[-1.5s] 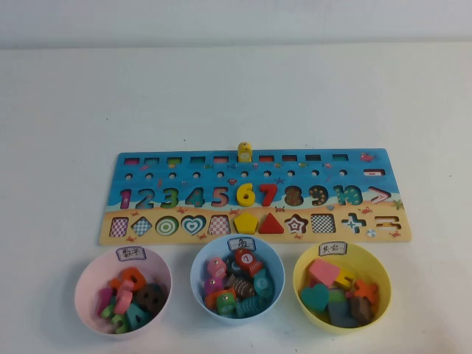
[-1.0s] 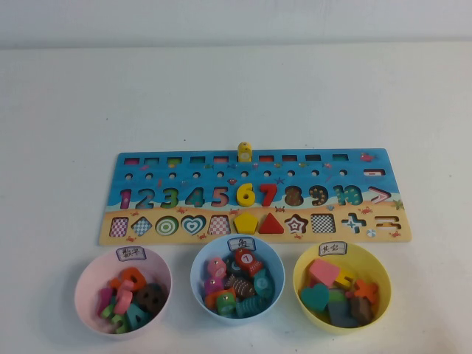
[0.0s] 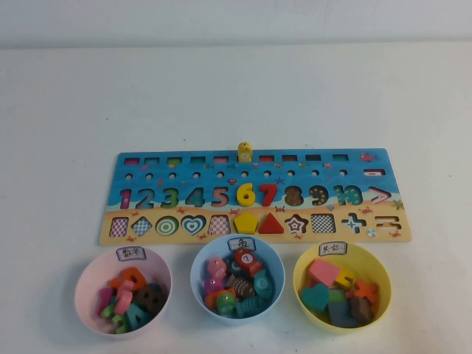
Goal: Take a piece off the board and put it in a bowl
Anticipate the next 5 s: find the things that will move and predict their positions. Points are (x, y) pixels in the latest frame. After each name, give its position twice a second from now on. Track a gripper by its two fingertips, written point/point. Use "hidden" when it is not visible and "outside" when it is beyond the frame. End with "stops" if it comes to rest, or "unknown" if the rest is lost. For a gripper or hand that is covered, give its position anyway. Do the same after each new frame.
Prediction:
robot's right gripper: outside outside (469, 257)/(469, 257) (347, 202)/(347, 202) (273, 173)/(279, 172) (236, 158)/(258, 155) (231, 140)/(253, 136) (233, 148)/(254, 144) stops

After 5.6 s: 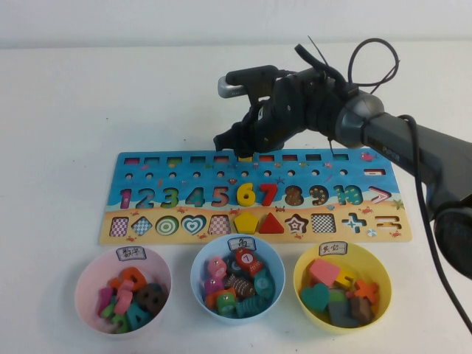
yellow wooden fish piece: (245, 152) (255, 166) (265, 180) (273, 206) (268, 271) (258, 289) (251, 286) (259, 290) stops
robot's right gripper: (238, 149)/(251, 146) (236, 136)/(249, 133) (250, 132)/(264, 127) (262, 207)/(278, 200) (252, 274)/(268, 265) (243, 286)/(258, 277) (237, 285)/(252, 277) (232, 288)/(257, 274) (262, 262)/(267, 259) (417, 328)/(418, 327) outside

